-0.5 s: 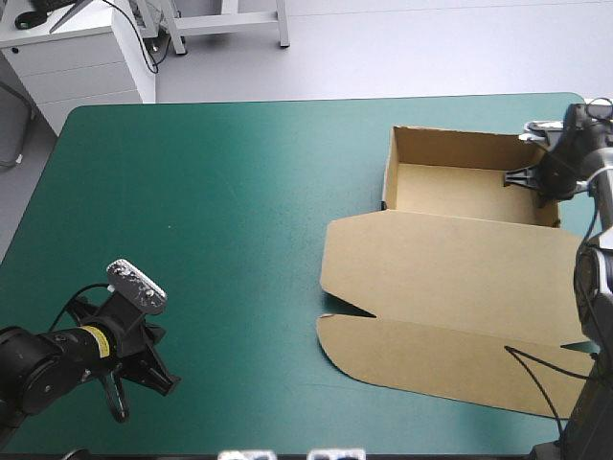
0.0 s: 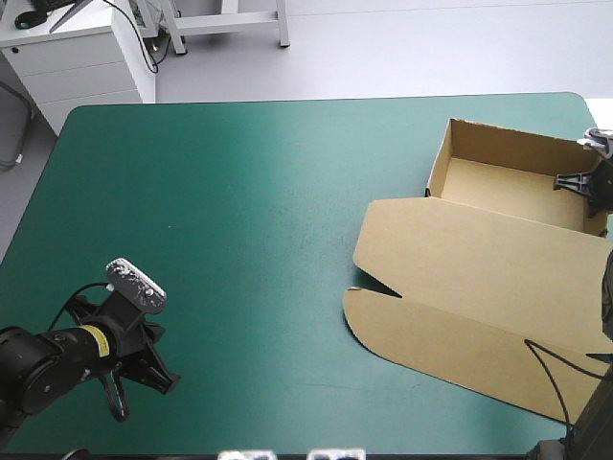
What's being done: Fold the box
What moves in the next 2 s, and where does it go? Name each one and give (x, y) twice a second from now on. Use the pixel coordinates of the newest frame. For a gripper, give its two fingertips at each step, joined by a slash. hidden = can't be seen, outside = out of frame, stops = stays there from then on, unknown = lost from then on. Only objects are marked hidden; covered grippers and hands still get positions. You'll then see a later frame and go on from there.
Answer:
left gripper: (163, 333)/(156, 327) (163, 333)/(156, 327) (163, 331)/(157, 326) (168, 328)/(161, 322) (174, 327)/(168, 321)
right gripper: (590, 217)/(600, 213) (591, 212)/(611, 216) (607, 162)/(611, 169) (573, 182)/(600, 188) (514, 257)/(573, 263)

